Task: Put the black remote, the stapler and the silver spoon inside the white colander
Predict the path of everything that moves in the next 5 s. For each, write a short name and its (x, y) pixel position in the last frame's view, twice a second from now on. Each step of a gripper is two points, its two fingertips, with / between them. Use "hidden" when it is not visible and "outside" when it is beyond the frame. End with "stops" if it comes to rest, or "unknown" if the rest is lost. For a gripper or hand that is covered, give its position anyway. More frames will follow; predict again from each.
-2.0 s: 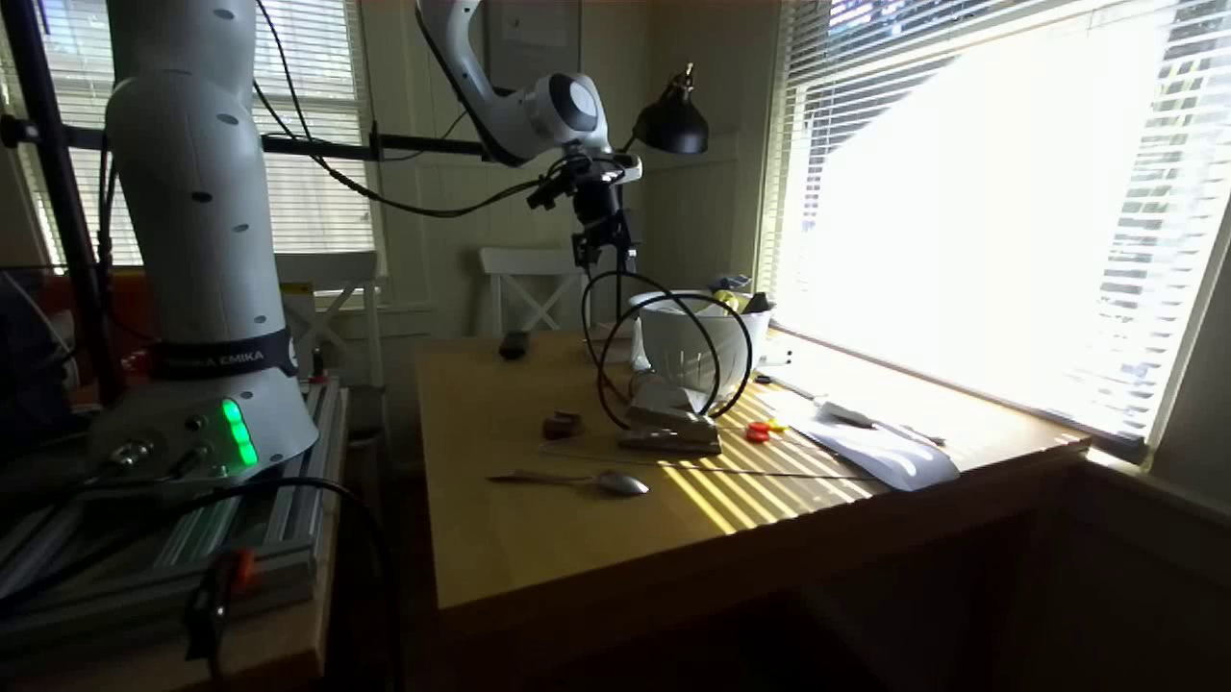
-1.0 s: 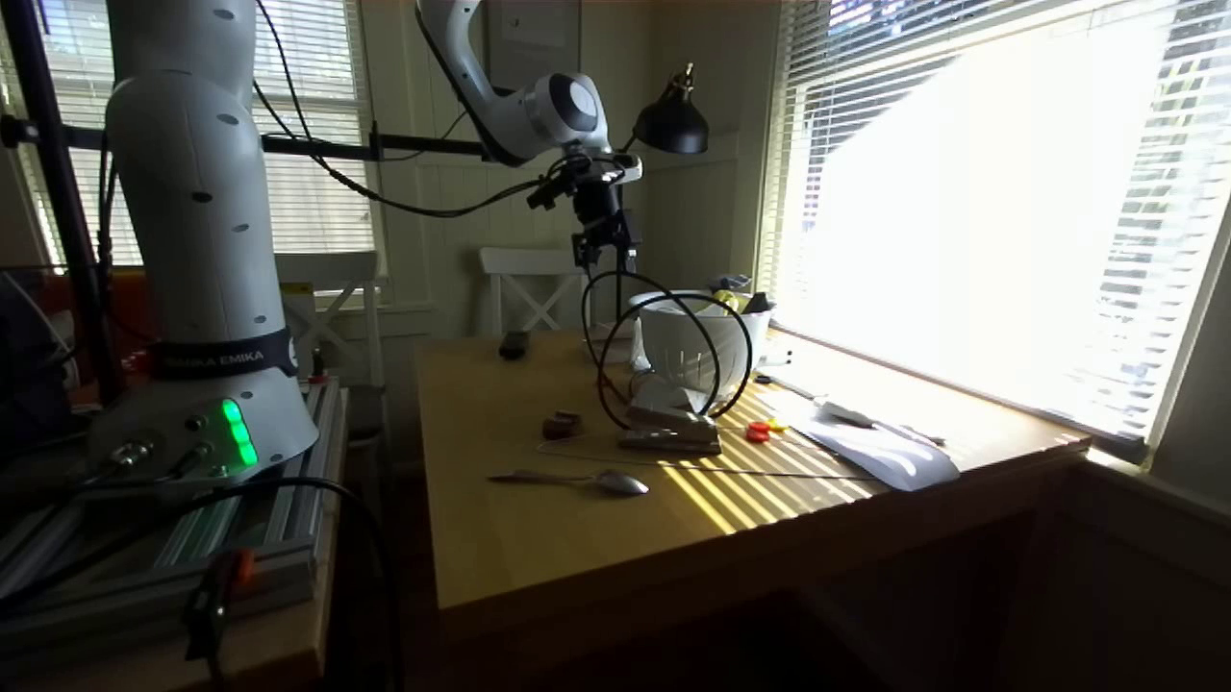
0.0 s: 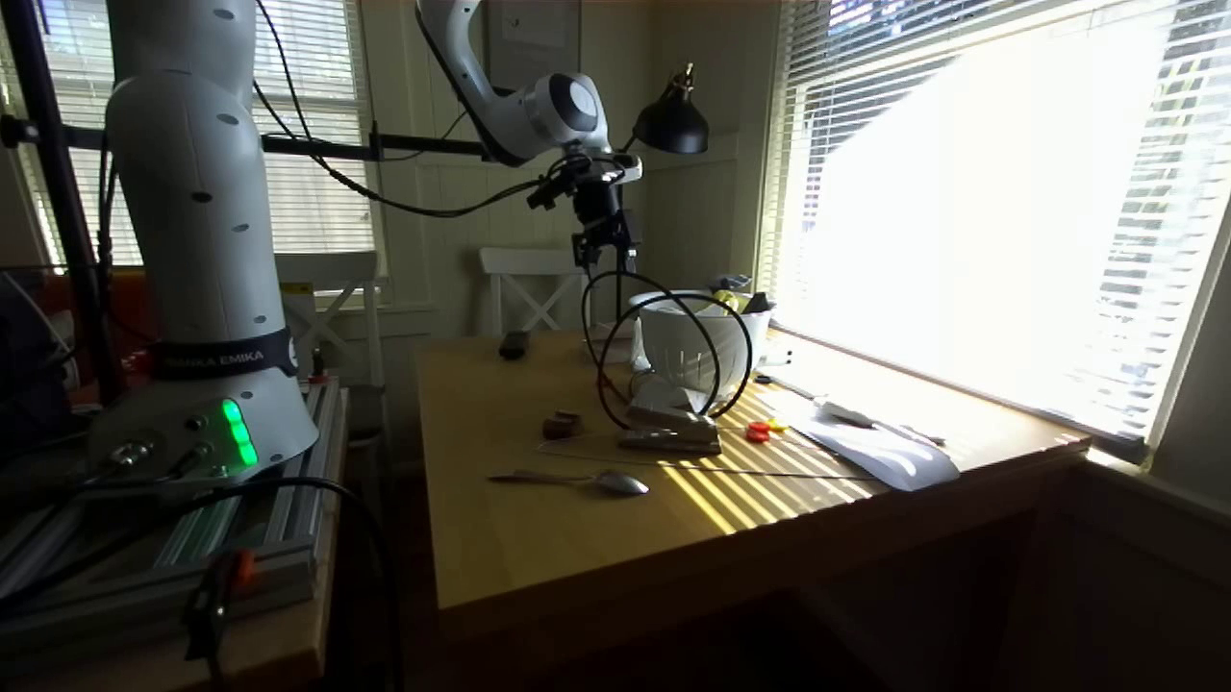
gripper: (630, 274)/(599, 286) (630, 274)/(599, 286) (628, 274)/(595, 286) (577, 283)/(542, 291) (543, 314)/(505, 318) (515, 344)/(478, 346) (525, 334)/(486, 339) (530, 333)/(496, 341) (545, 336)/(521, 348) stops

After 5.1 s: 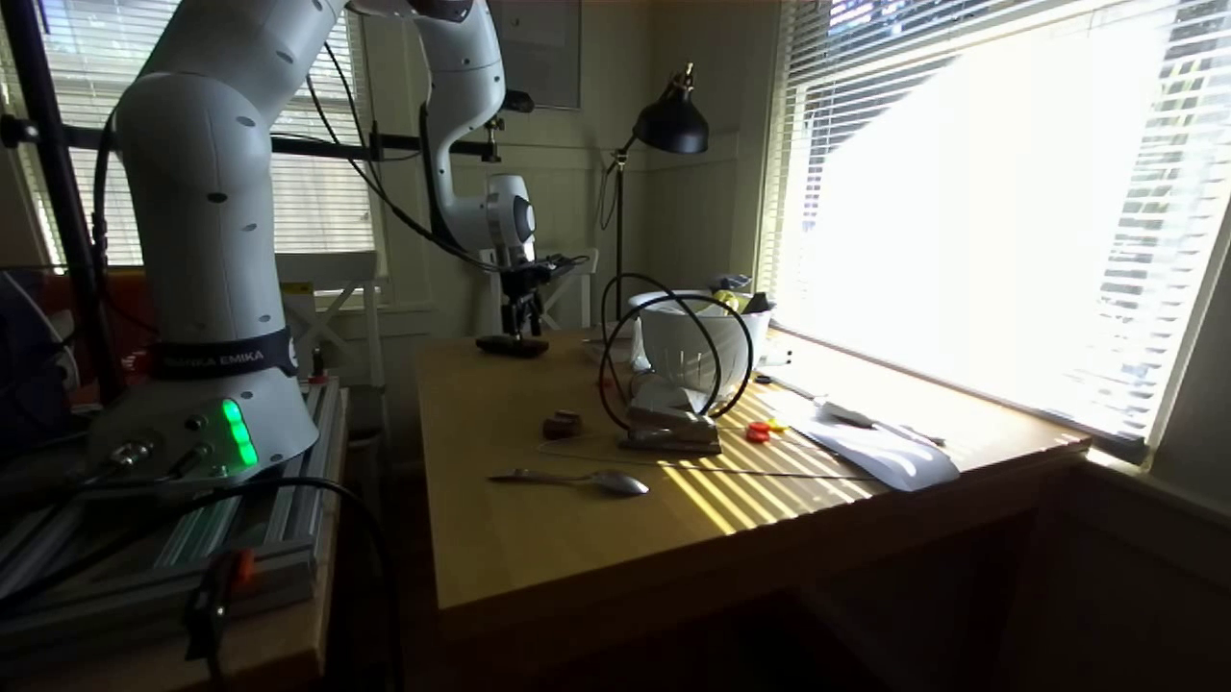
black remote: (512, 346) (512, 346) (523, 334) (552, 305) (579, 279) (600, 252) (620, 235) (636, 242) (650, 252) (670, 265) (679, 284)
gripper: (536, 335)/(520, 348) (535, 346)/(522, 356) (543, 337)/(529, 346) (580, 306)/(559, 315) (598, 287)/(571, 297) (632, 261)/(603, 270) (636, 238)/(609, 248) (695, 227)/(666, 238) (660, 263)/(633, 264) (687, 270)/(658, 270) (697, 300)/(668, 297)

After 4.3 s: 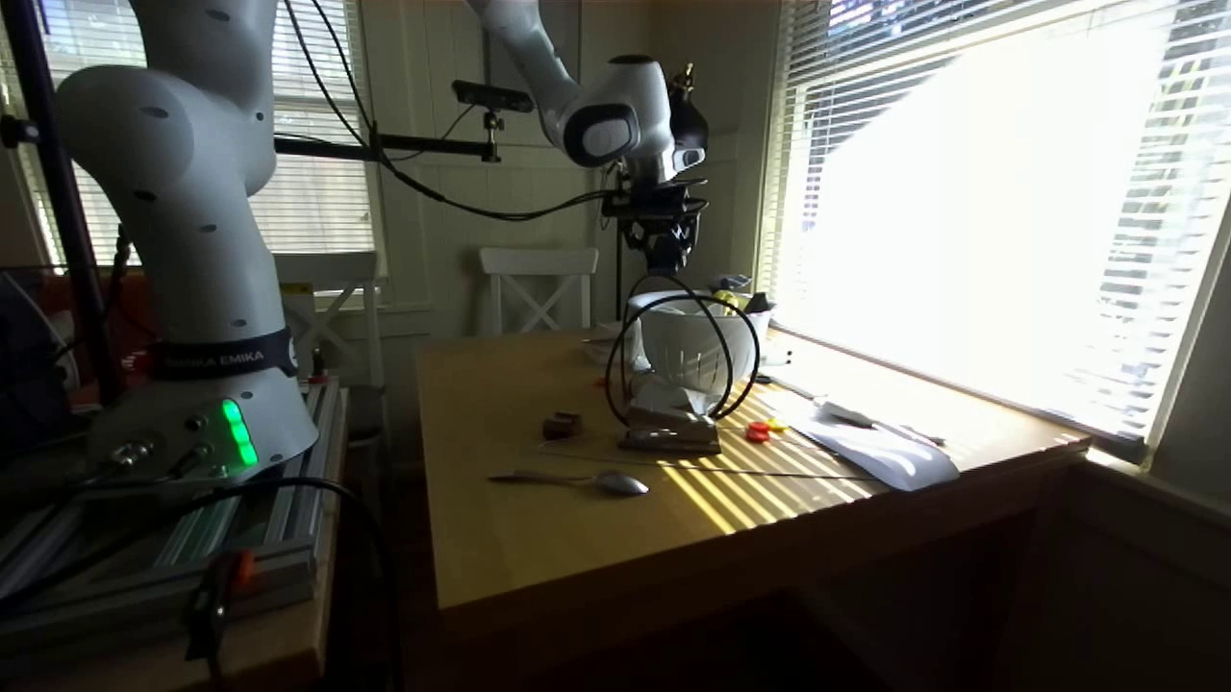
black remote: (665, 256) (678, 283) hidden hidden hidden hidden hidden hidden hidden hidden hidden
gripper: (681, 265)/(653, 266) (694, 290)/(665, 288) (696, 309)/(663, 306) (742, 230)/(693, 242) (804, 175)/(749, 202) (831, 178)/(773, 208) (860, 221)/(804, 254) (801, 268)/(757, 291) (724, 336)/(696, 334) (684, 377)/(667, 360) (682, 414)/(667, 389)

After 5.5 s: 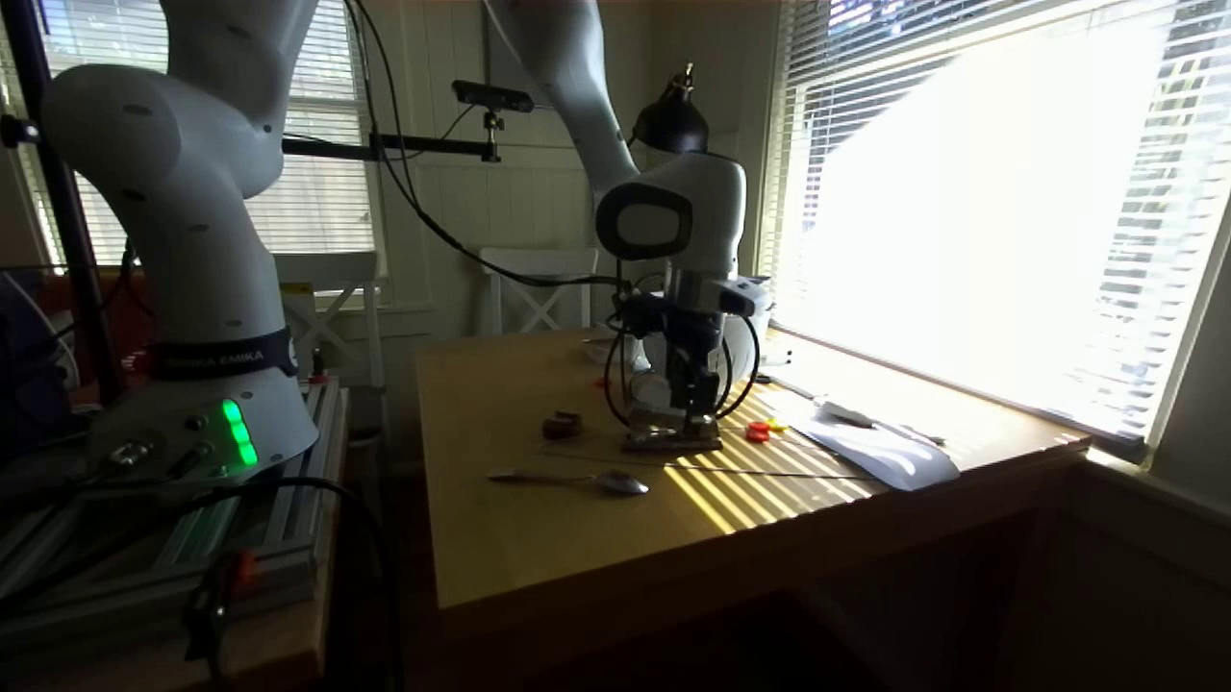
grey stapler: (671, 431) (675, 423) (707, 363) (737, 291) (718, 280) (708, 284) (713, 311) (716, 323) stops
gripper: (691, 435)/(677, 414) (694, 428)/(685, 418) (736, 360)/(719, 356) (758, 278)/(739, 280) (722, 235)/(704, 240) (709, 273)/(691, 276) (719, 295)/(700, 297) (737, 281)/(693, 287) (769, 251)/(709, 260) (721, 339)/(658, 342) (658, 393)/(590, 390)

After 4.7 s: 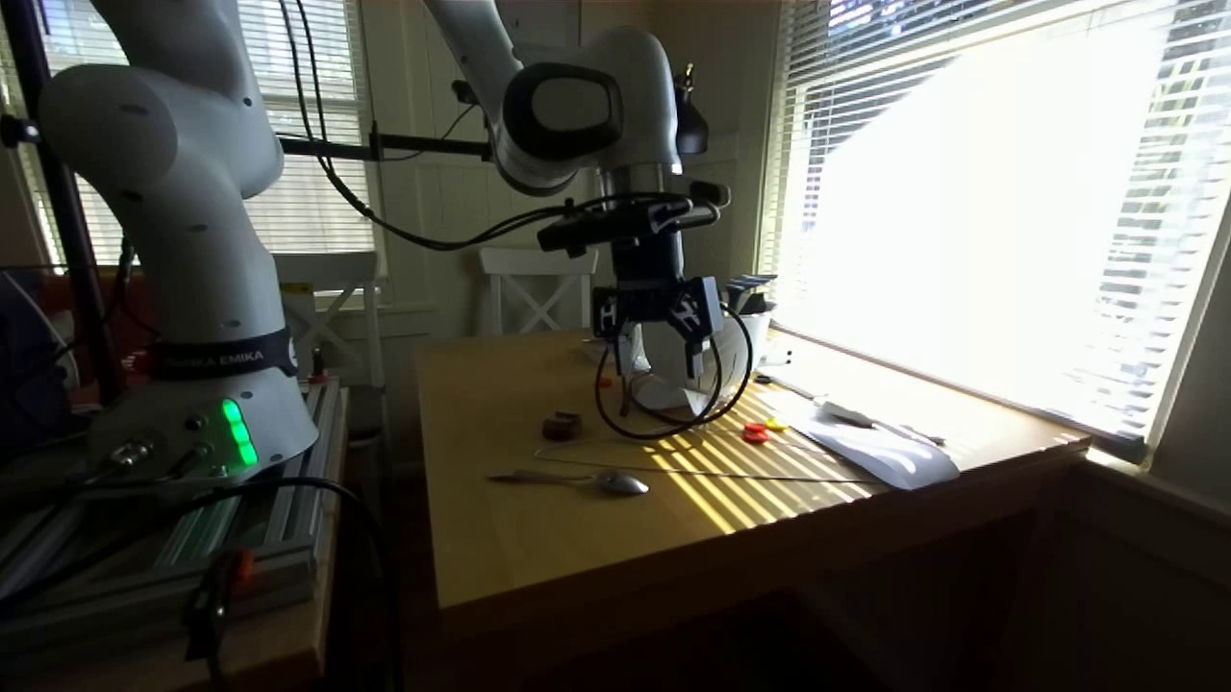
silver spoon: (573, 481) (573, 481) (573, 481) (573, 481) (573, 481) (573, 481) (573, 481) (573, 481) (575, 479) (587, 470) (628, 387)
gripper: (693, 376)/(628, 375) (651, 394)/(583, 391) (643, 404)/(592, 398) (629, 415)/(603, 401) (615, 428)/(600, 408) (584, 447)/(585, 417) (579, 459)/(583, 426) (589, 472)/(588, 446) (587, 486)/(586, 469) (590, 481)/(590, 478) (639, 398)/(637, 395)

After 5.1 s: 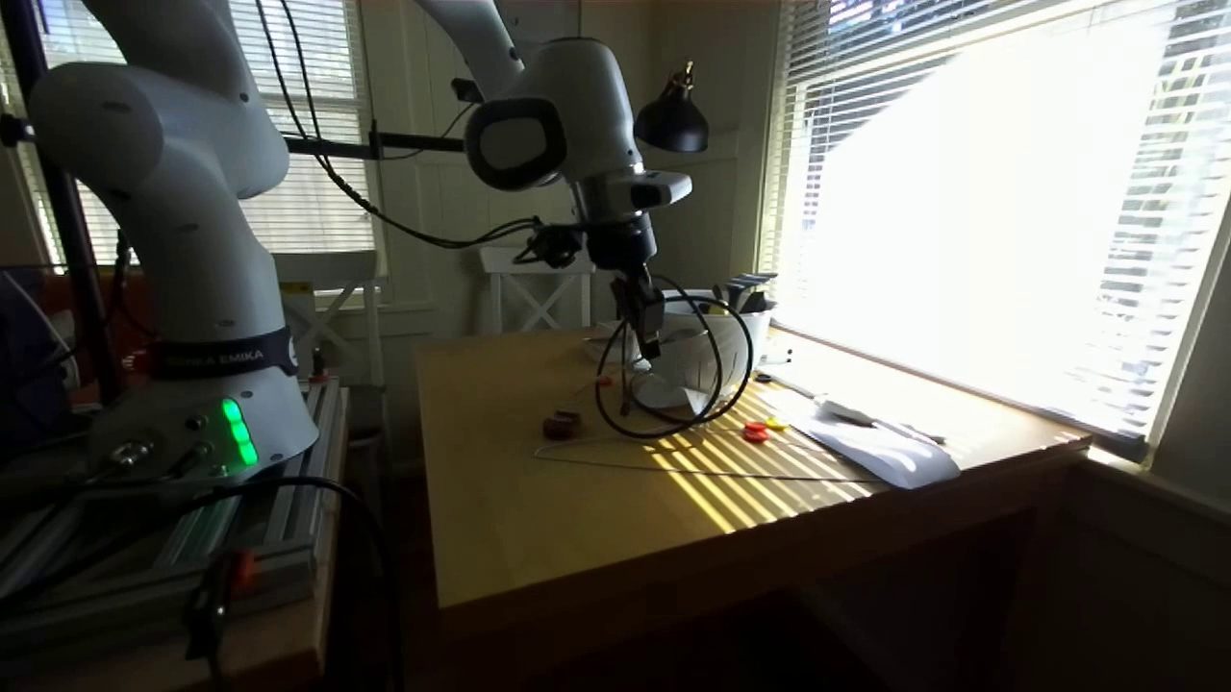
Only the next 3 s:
silver spoon: (642, 356) (682, 243) (727, 194) (756, 271) (757, 294) (751, 302) (744, 311)
gripper: (653, 359)/(651, 357) (690, 234)/(687, 235) (732, 189)/(729, 190) (770, 258)/(766, 258) (762, 317)/(752, 315) (736, 291)/(702, 291) (671, 270)/(628, 283)

